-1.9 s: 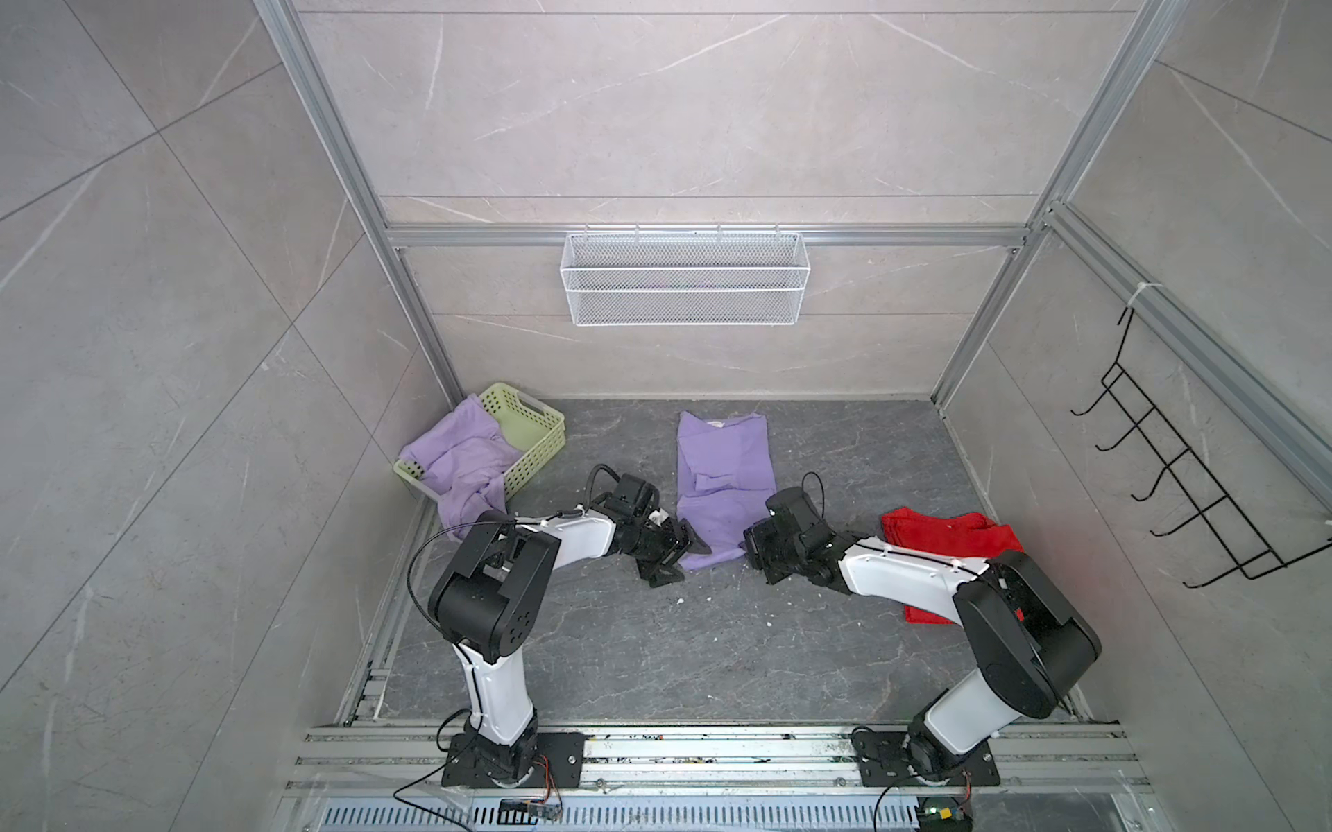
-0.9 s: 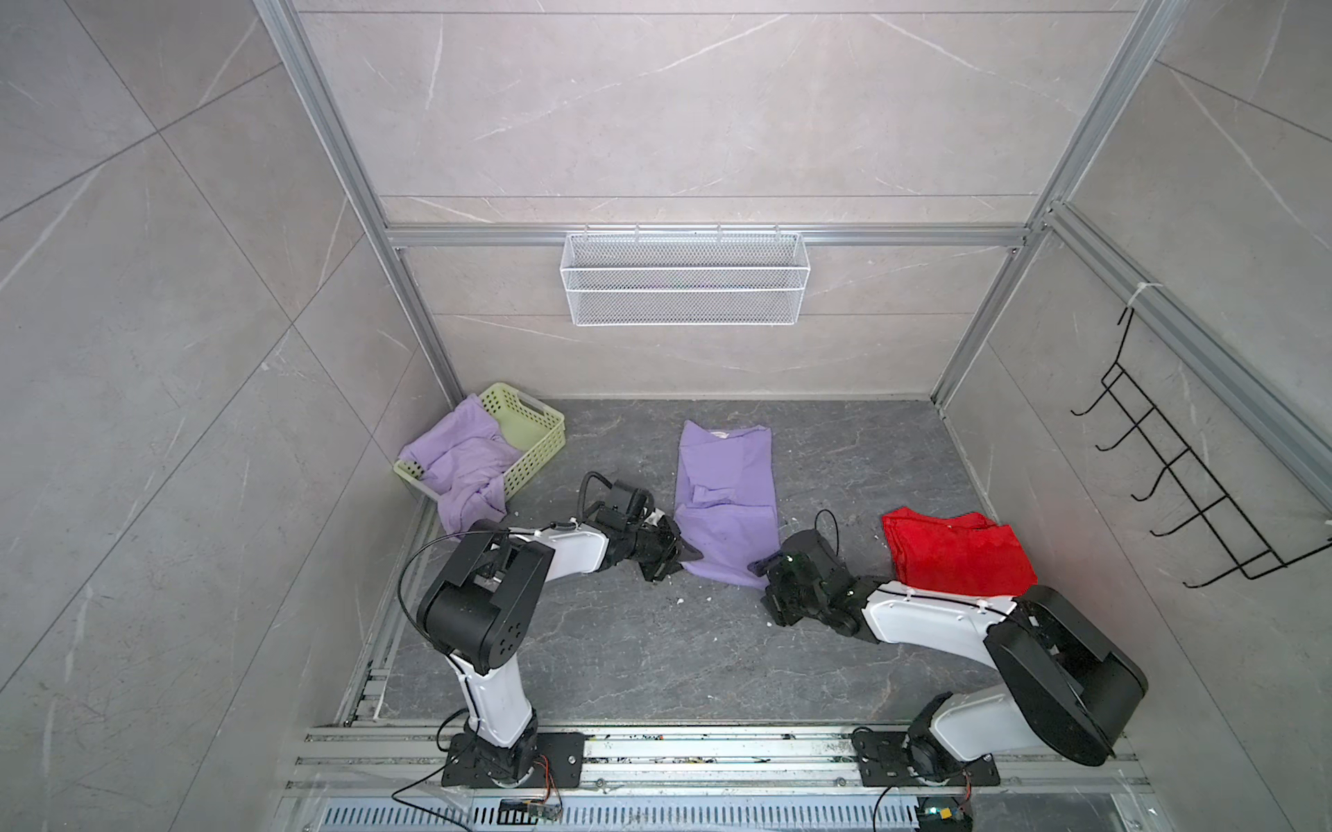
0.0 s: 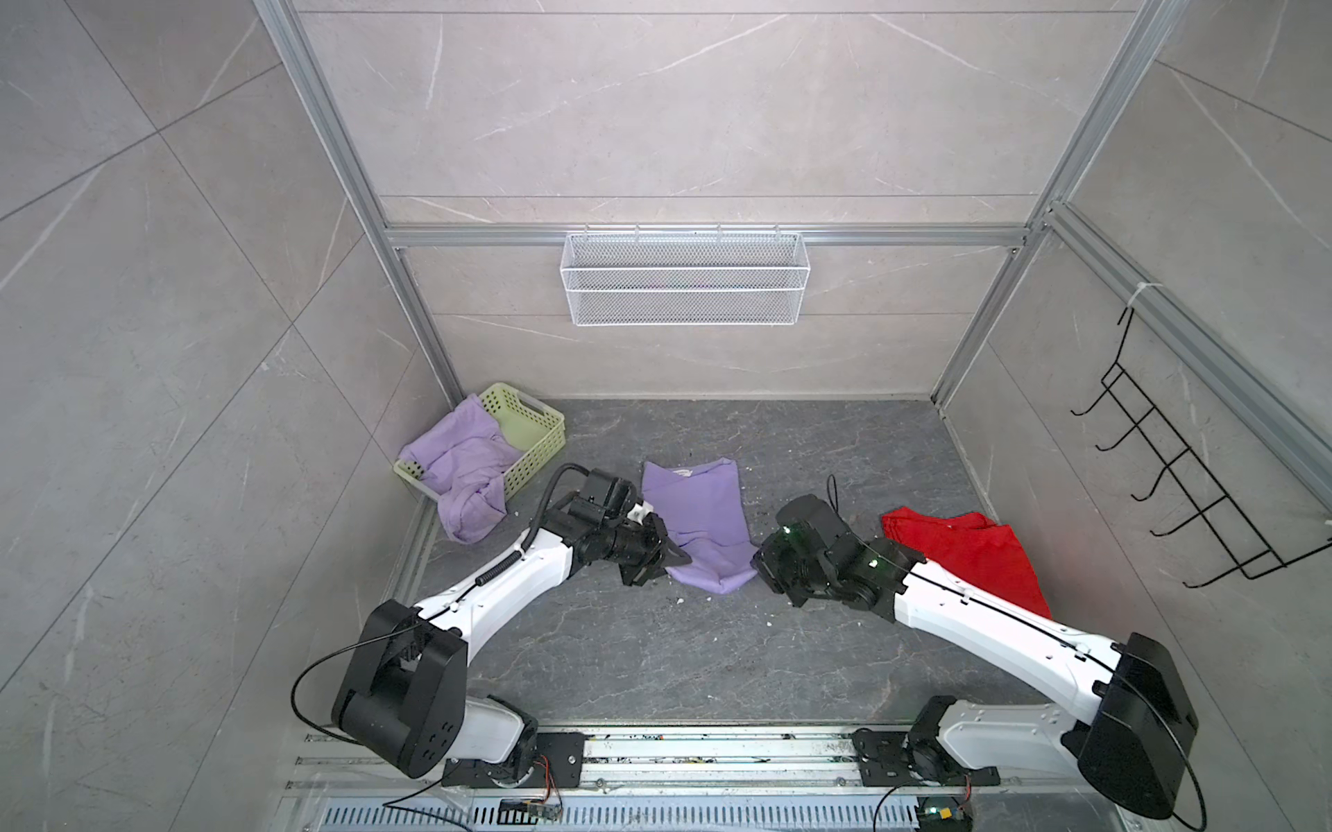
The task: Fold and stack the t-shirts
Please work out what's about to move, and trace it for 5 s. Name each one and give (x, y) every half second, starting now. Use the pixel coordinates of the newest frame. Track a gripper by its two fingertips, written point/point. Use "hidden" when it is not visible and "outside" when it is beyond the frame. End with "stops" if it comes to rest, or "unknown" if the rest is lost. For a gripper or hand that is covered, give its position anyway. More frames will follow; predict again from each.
purple t-shirt: (701, 524) (696, 506) (690, 490) (687, 491) (686, 510) (684, 526) (681, 520) (683, 508) (683, 508) (681, 510) (681, 520)
robot's left gripper: (687, 562)/(690, 559) (683, 512)/(685, 509) (666, 474)/(667, 471) (661, 481)/(662, 479) (661, 526)/(662, 524) (656, 532)/(657, 530) (664, 487)/(665, 486) (667, 460)/(675, 437) (647, 476)/(663, 455) (649, 531)/(665, 510) (633, 537)/(654, 513)
robot's right gripper: (752, 561)/(755, 565) (725, 500)/(728, 504) (719, 456)/(721, 459) (721, 480)/(723, 482) (723, 530)/(725, 532) (726, 539)/(729, 542) (720, 498)/(723, 502) (717, 450)/(729, 482) (690, 454)/(710, 475) (691, 525)/(708, 537) (698, 541)/(717, 551)

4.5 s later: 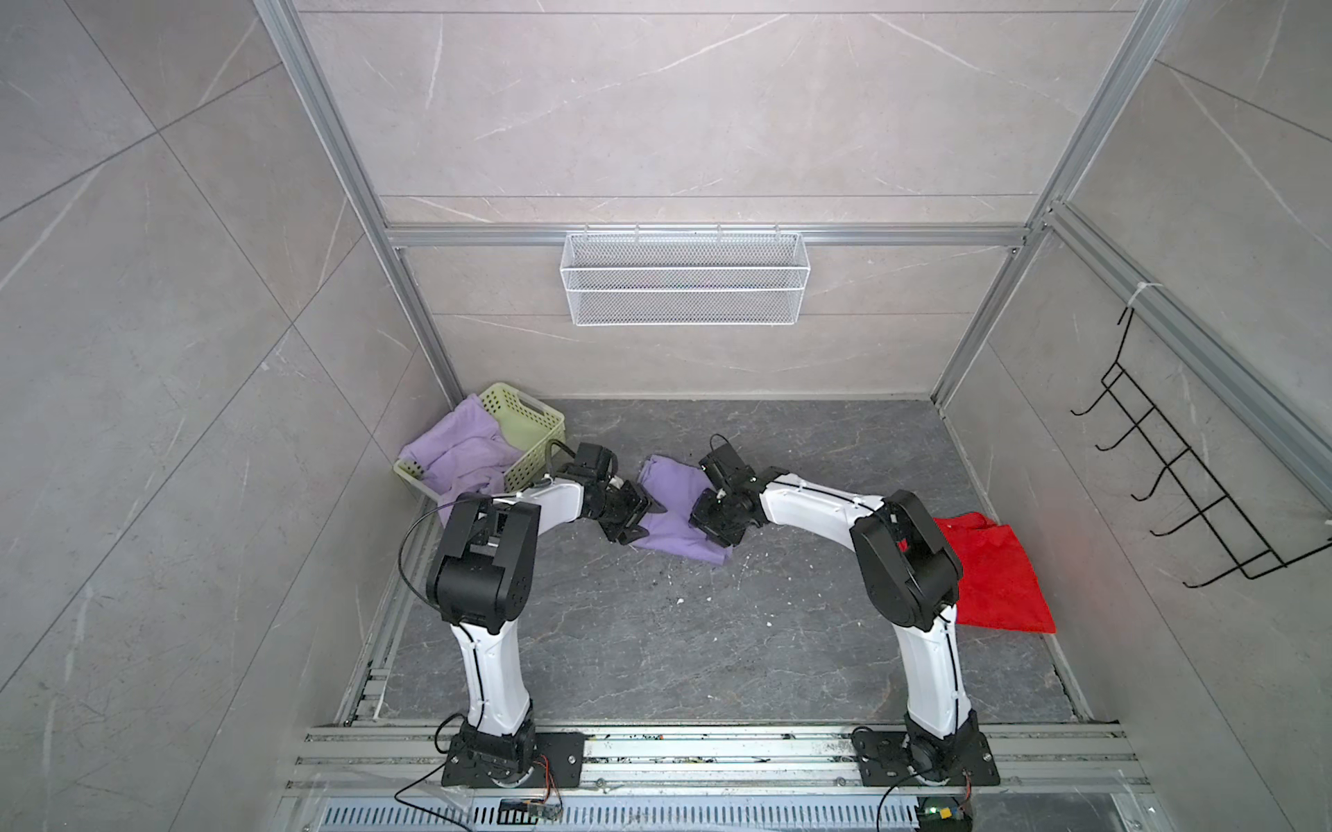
purple t-shirt: (681, 510) (681, 520) (686, 526) (692, 529) (706, 522) (712, 522) (725, 525) (736, 531) (735, 545) (732, 545) (749, 522)
robot's left gripper: (649, 531)/(665, 510) (633, 537)/(654, 513) (630, 575)/(649, 549) (653, 548)/(654, 545) (662, 536)/(664, 534) (666, 539)/(667, 537) (689, 540)/(690, 538) (699, 547)/(700, 544) (707, 571)/(707, 569) (704, 592)/(710, 569) (642, 590)/(650, 553)
robot's right gripper: (691, 525)/(707, 537) (698, 541)/(717, 551) (691, 553)/(727, 561) (682, 551)/(723, 544) (679, 561)/(721, 540) (675, 569)/(719, 553) (705, 568)/(735, 604) (713, 552)/(715, 594) (735, 547)/(726, 580) (743, 556)/(742, 575) (752, 517)/(761, 534)

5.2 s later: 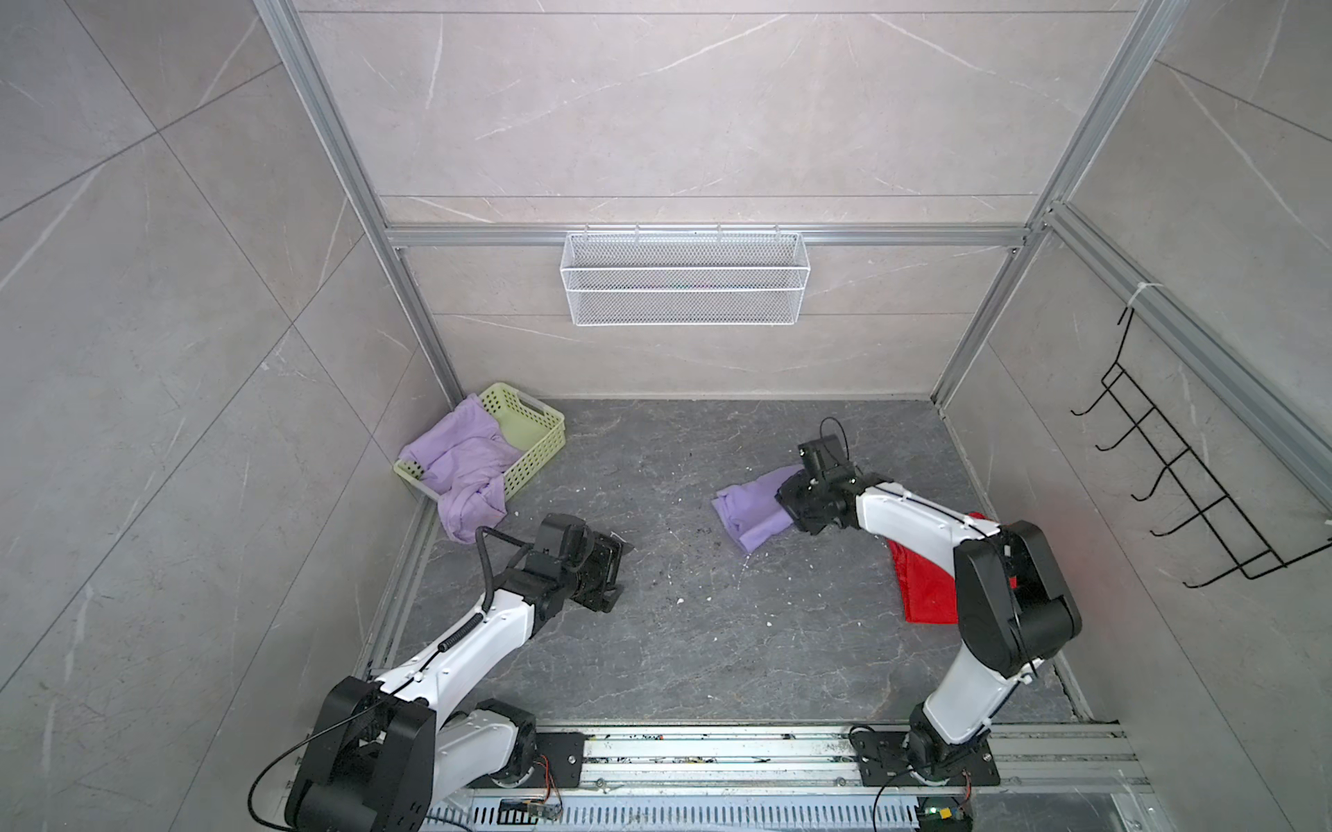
purple t-shirt: (762, 508) (860, 487) (907, 497) (931, 494) (941, 502) (945, 522) (947, 539) (957, 547) (970, 561) (985, 578) (990, 582)
robot's left gripper: (623, 583)/(631, 547) (637, 570)/(646, 535) (654, 549)/(662, 515) (658, 552)/(666, 518) (659, 556)/(667, 522) (663, 556)/(671, 522) (666, 557)/(674, 523) (671, 556)/(679, 522) (675, 550)/(682, 516) stops
robot's right gripper: (778, 497)/(790, 512) (881, 461)/(892, 478) (933, 474)/(942, 493) (956, 472)/(966, 491) (965, 477)/(977, 495) (968, 501)/(981, 520) (963, 548)/(977, 567) (969, 568)/(983, 588) (994, 556)/(1017, 586) (997, 572)/(1029, 611) (1017, 571)/(1031, 592)

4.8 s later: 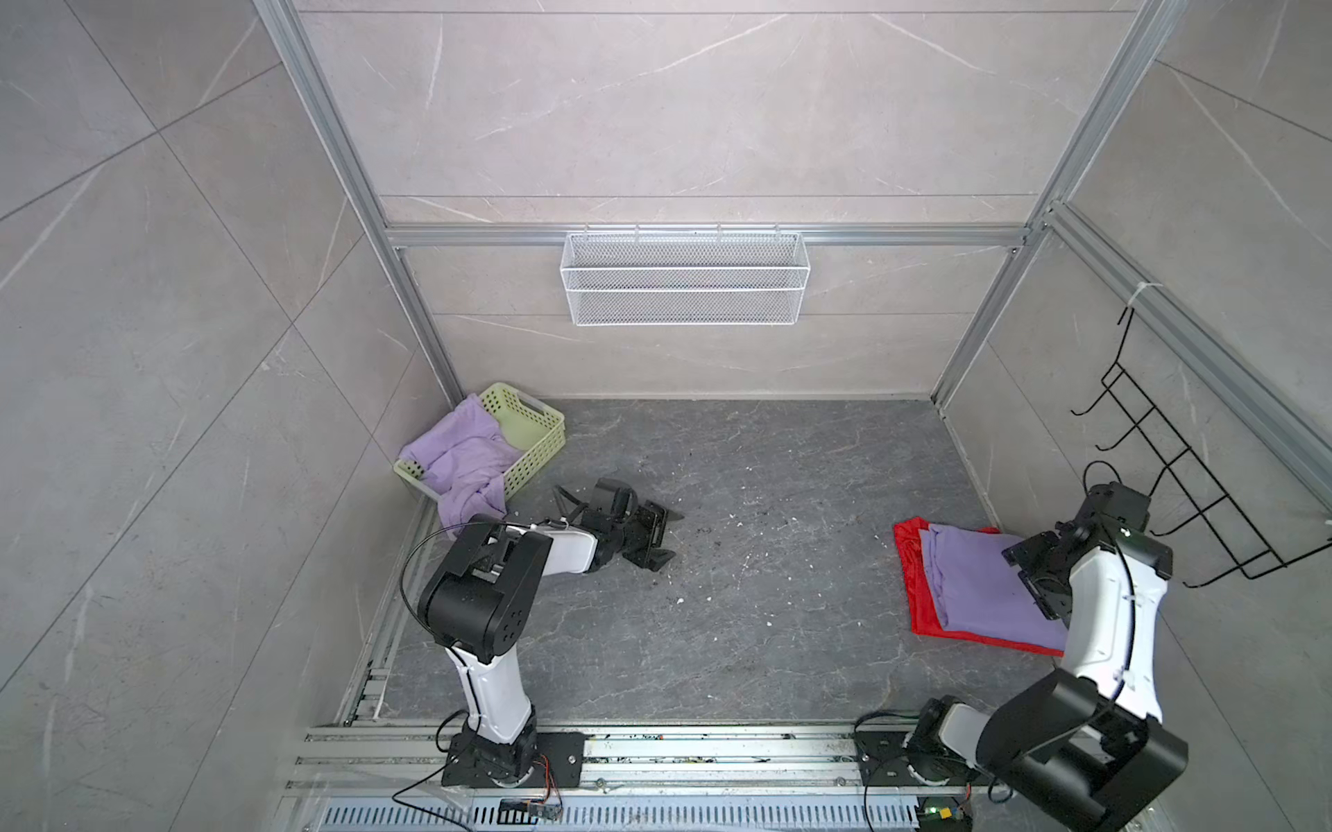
robot's left gripper: (676, 551)/(684, 517) (678, 546)/(686, 513) (672, 517)/(685, 486) (586, 474)/(612, 445) (494, 476)/(545, 452) (484, 536)/(536, 521) stops
robot's right gripper: (1015, 565)/(1040, 601) (985, 593)/(995, 609) (957, 594)/(964, 611) (964, 510)/(987, 543) (844, 441)/(893, 462) (848, 466)/(903, 484) (867, 480)/(927, 491) (867, 512)/(921, 524) (845, 511)/(896, 516) stops

